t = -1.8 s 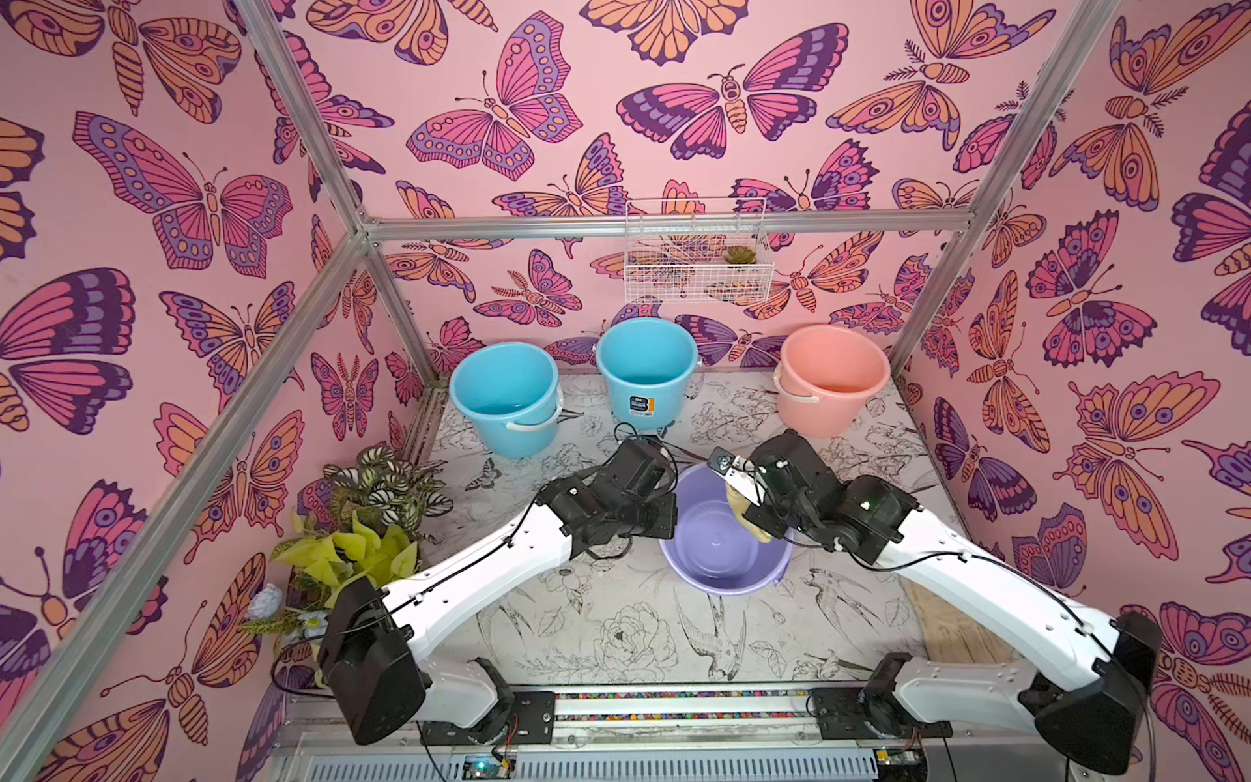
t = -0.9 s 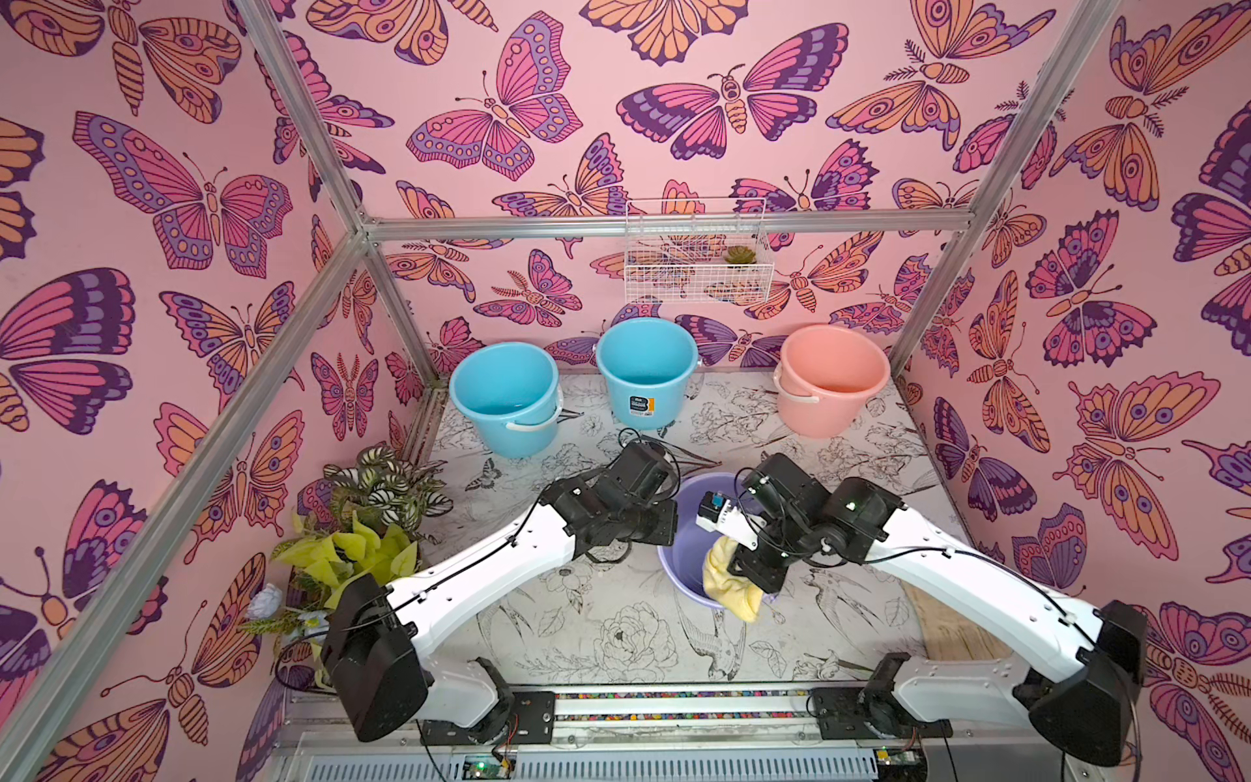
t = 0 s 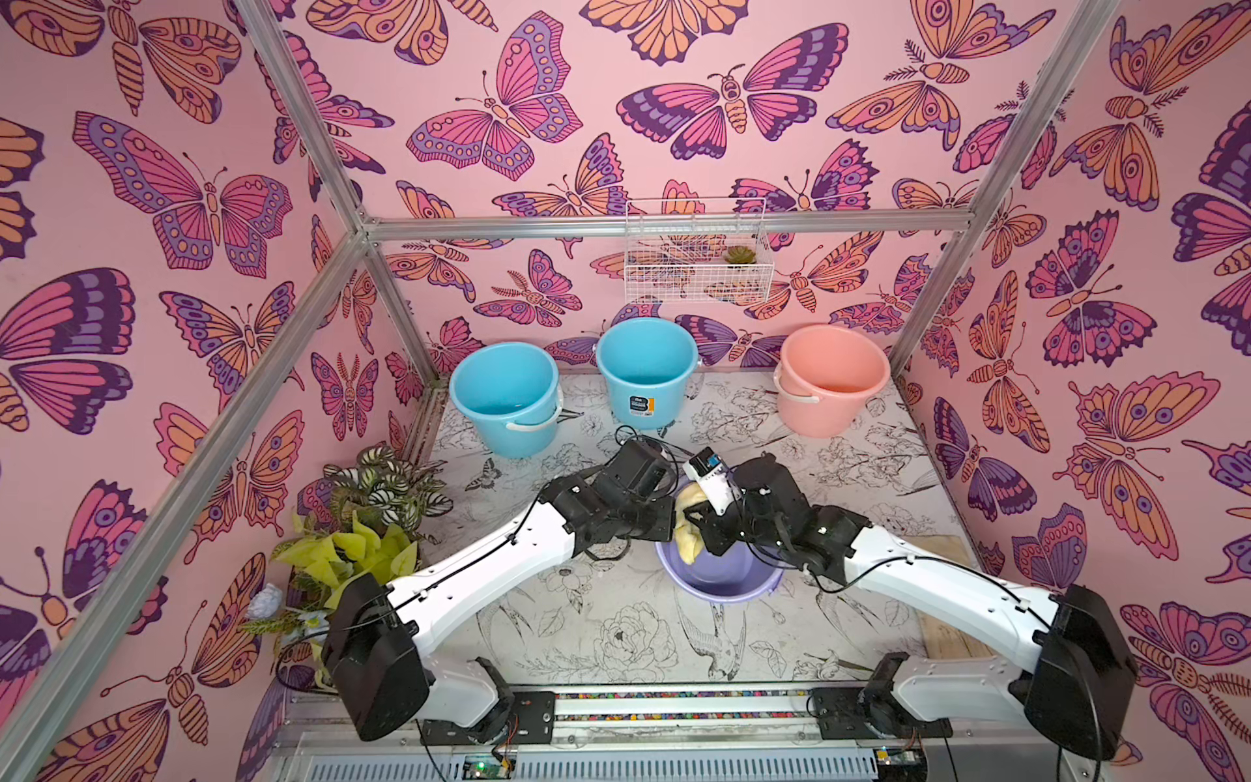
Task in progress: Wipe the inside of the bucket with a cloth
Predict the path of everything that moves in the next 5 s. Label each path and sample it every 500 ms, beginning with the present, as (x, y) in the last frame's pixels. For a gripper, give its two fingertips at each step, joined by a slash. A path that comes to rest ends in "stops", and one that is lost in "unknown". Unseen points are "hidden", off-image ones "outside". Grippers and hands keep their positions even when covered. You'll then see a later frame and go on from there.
purple bucket: (721, 536) (721, 532) (724, 533) (725, 540) (724, 544) (722, 544) (723, 538) (716, 527) (688, 515) (649, 505) (566, 491)
yellow cloth: (690, 522) (700, 497) (738, 514) (747, 553) (720, 573) (685, 561) (690, 522) (729, 481) (769, 459) (796, 451) (801, 451)
robot's left gripper: (666, 520)/(669, 520) (665, 518)/(668, 518) (668, 519)/(671, 519) (671, 524)/(674, 524) (669, 527)/(672, 527) (665, 528)/(668, 528) (666, 523)/(669, 524) (662, 514)/(664, 514) (642, 503)/(644, 503) (601, 498)/(604, 497) (513, 495)/(516, 493)
robot's right gripper: (682, 513)/(684, 511) (704, 482)/(706, 480) (751, 494)/(753, 492) (765, 542)/(767, 540) (721, 590)/(722, 588) (672, 570)/(673, 569) (685, 513)/(687, 512) (740, 472)/(742, 471) (804, 434)/(807, 434) (819, 438)/(822, 438) (822, 440)/(825, 440)

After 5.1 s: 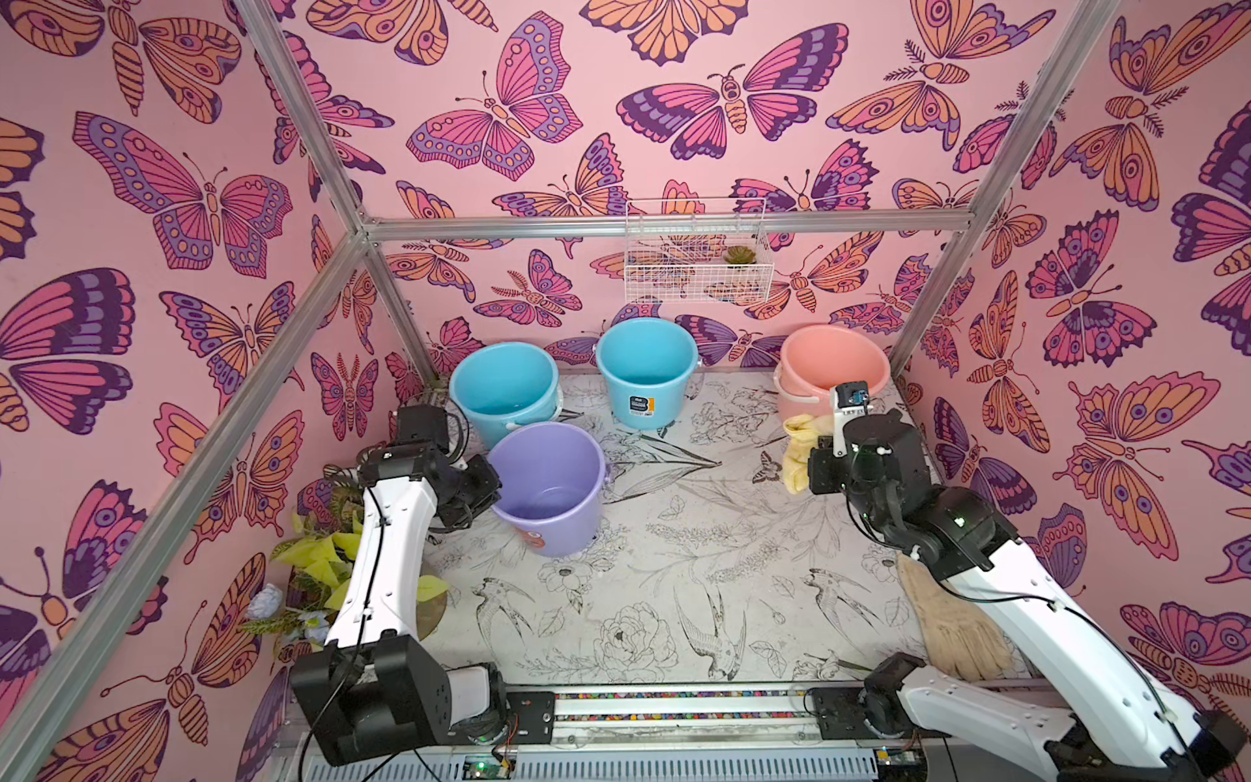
purple bucket: (547, 489) (532, 495) (604, 474) (676, 454) (715, 406) (734, 405) (739, 409) stops
yellow cloth: (801, 452) (801, 452) (825, 445) (848, 438) stops
robot's left gripper: (499, 499)/(501, 497) (481, 505)/(483, 503) (528, 493)/(531, 492) (623, 453)/(625, 452) (673, 401)/(675, 400) (687, 404)/(690, 403) (694, 408)/(710, 398) (659, 395)/(680, 382) (614, 384)/(636, 365) (617, 388)/(629, 377) (597, 391)/(601, 388)
robot's right gripper: (821, 441)/(824, 440) (819, 441)/(822, 441) (827, 441)/(830, 440) (870, 431)/(873, 431) (872, 424)/(875, 424) (875, 424)/(878, 424) (876, 424)/(879, 424) (879, 427)/(882, 427) stops

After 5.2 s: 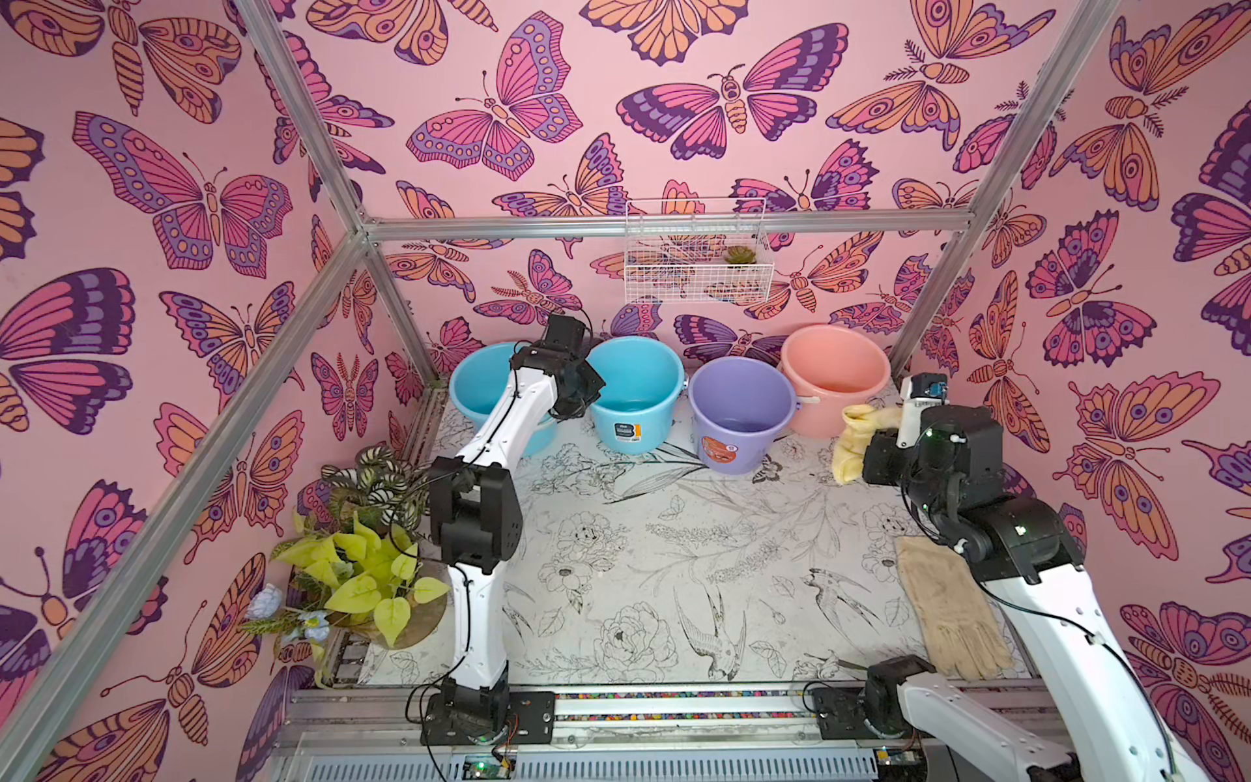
purple bucket: (741, 414) (753, 437) stops
blue bucket with label: (633, 395) (636, 461) (658, 527) (688, 557) (696, 560) (701, 560) (703, 561) (709, 565) (711, 571) (704, 575) (698, 571)
yellow cloth: (856, 442) (838, 440) (799, 443) (753, 480) (716, 546) (687, 569) (677, 550) (684, 528) hidden (674, 604) (673, 578)
robot's left gripper: (593, 400)/(596, 398) (588, 462)/(592, 460) (599, 519)/(603, 518) (643, 535)/(647, 536) (652, 530)/(656, 531) (655, 527)/(659, 529) (650, 525)/(654, 526) (658, 527)/(662, 529) (661, 535)/(665, 537) (656, 537)/(660, 539) (649, 531)/(653, 533)
robot's right gripper: (879, 435)/(882, 435) (859, 432)/(862, 433) (816, 432)/(819, 432) (741, 461)/(743, 460) (709, 538)/(710, 536) (677, 568)/(677, 565) (672, 537)/(673, 534) (710, 530)/(709, 527) (723, 584)/(722, 581) (677, 598)/(676, 595) (659, 560)/(659, 557)

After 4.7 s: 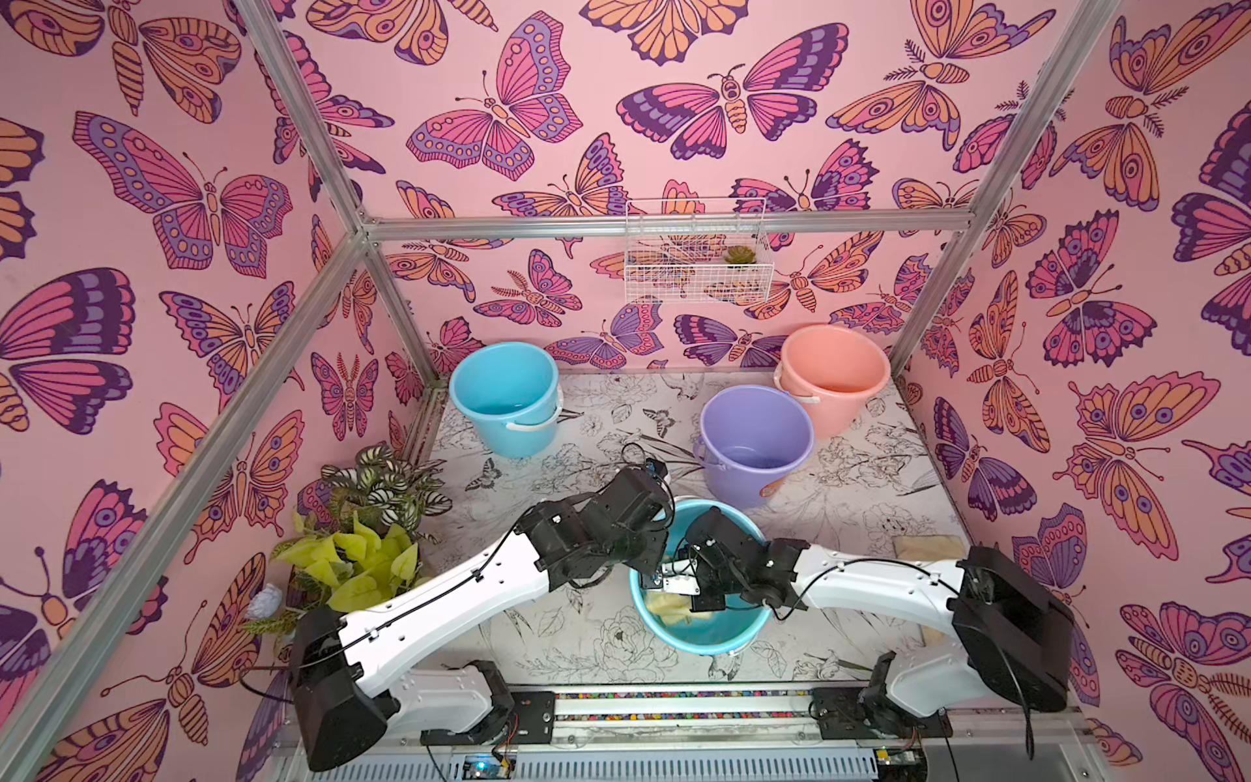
yellow cloth: (674, 604) (672, 561) hidden (727, 592) (716, 613) (688, 613) (682, 582) (687, 543) (727, 579) (725, 556) (710, 512)
robot's right gripper: (665, 585)/(665, 582) (661, 542)/(661, 539) (684, 528)/(684, 525) (721, 557)/(720, 555) (720, 603)/(719, 600) (675, 603)/(674, 600) (666, 562)/(666, 559) (685, 528)/(685, 525) (724, 552)/(723, 549) (721, 540)/(721, 537) (705, 510)/(705, 508)

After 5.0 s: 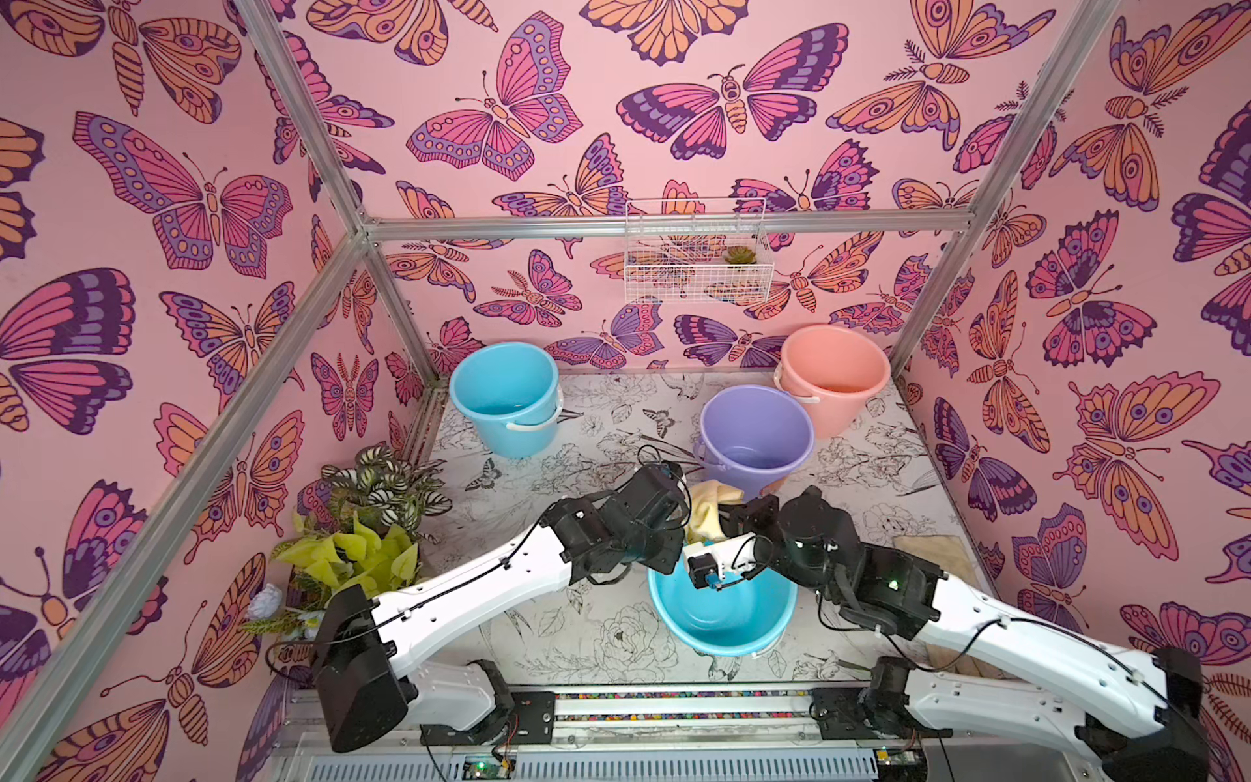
yellow cloth: (710, 512) (703, 521) (694, 540) (684, 572) (686, 574) (706, 528) hidden (694, 571) (703, 561) (732, 543) (754, 568)
robot's right gripper: (705, 510)/(705, 508) (689, 525)/(689, 523) (687, 551)/(686, 548) (687, 575)/(686, 573) (682, 582)/(681, 579) (715, 541)/(714, 538) (721, 531)/(720, 529) (708, 560)/(707, 558) (701, 571)/(700, 568) (734, 555)/(733, 552) (761, 572)/(760, 569)

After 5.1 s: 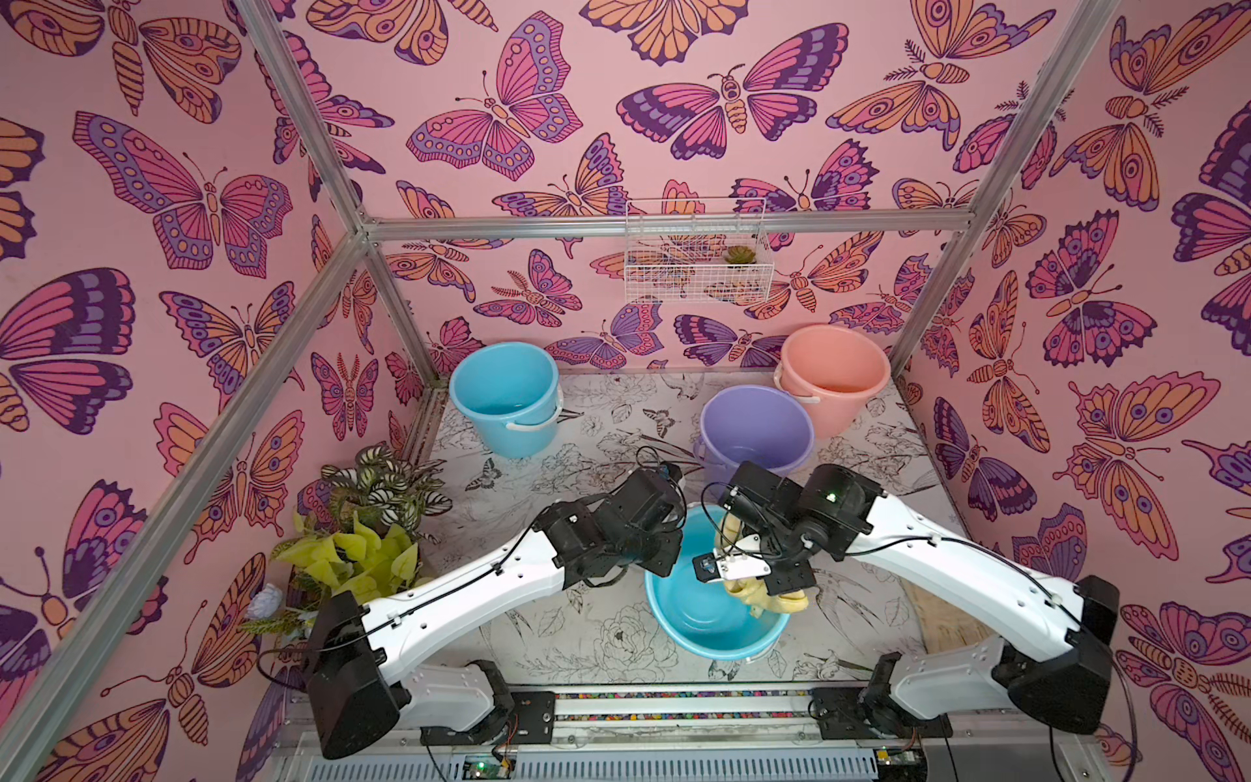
yellow cloth: (758, 575) (734, 594) (725, 608) (721, 599) (727, 597) (715, 608) (704, 616) (700, 615) (698, 610) (693, 604) (680, 592)
robot's right gripper: (757, 575)/(756, 572) (738, 596)/(737, 593) (716, 607)/(716, 605) (722, 588)/(722, 585) (727, 583)/(728, 581) (709, 608)/(711, 607) (700, 620)/(702, 620) (700, 621)/(702, 620) (703, 618)/(705, 618) (686, 608)/(688, 608) (665, 585)/(667, 587)

